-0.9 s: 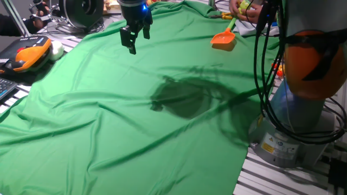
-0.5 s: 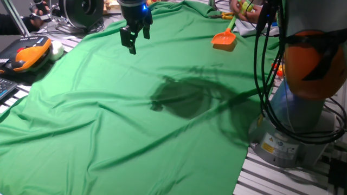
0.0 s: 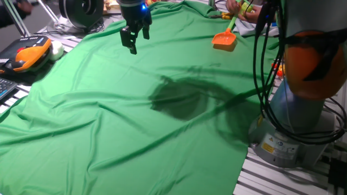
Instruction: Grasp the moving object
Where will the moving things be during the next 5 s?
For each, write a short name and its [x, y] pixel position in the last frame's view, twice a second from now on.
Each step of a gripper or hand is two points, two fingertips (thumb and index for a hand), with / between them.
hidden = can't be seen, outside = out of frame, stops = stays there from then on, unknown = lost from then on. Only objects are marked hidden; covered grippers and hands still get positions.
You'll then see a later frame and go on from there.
yellow plush toy with tag: [247, 8] [247, 7] [247, 8] [246, 8] [194, 45] [153, 75] [153, 77] [154, 78] [154, 78] [155, 79] [152, 75]
black robot gripper: [134, 54]/[147, 39] [138, 54]/[144, 43] [142, 49]/[141, 42] [142, 49]/[141, 42] [142, 49]/[141, 42] [141, 51]/[141, 44] [138, 61]/[143, 50] [136, 70]/[144, 57] [143, 78]/[153, 62] [148, 87]/[157, 74] [146, 85]/[154, 71]
human hand on the left: [29, 9]/[28, 4] outside outside outside outside outside outside [28, 3]/[34, 5] [36, 4]/[41, 2] [39, 8]/[44, 5] [35, 6]/[40, 5]
middle human hand: [237, 8]/[235, 14] [239, 6]/[236, 12] [241, 7]/[239, 14] [241, 8]/[239, 15] [219, 25]/[215, 27] [202, 38]/[196, 37] outside outside outside outside outside
human hand on the right: [251, 6]/[243, 14] [251, 7]/[243, 13] [251, 8]/[243, 14] [250, 8]/[243, 15] [249, 9]/[243, 16] [247, 10]/[242, 17] [245, 8]/[241, 13] stops

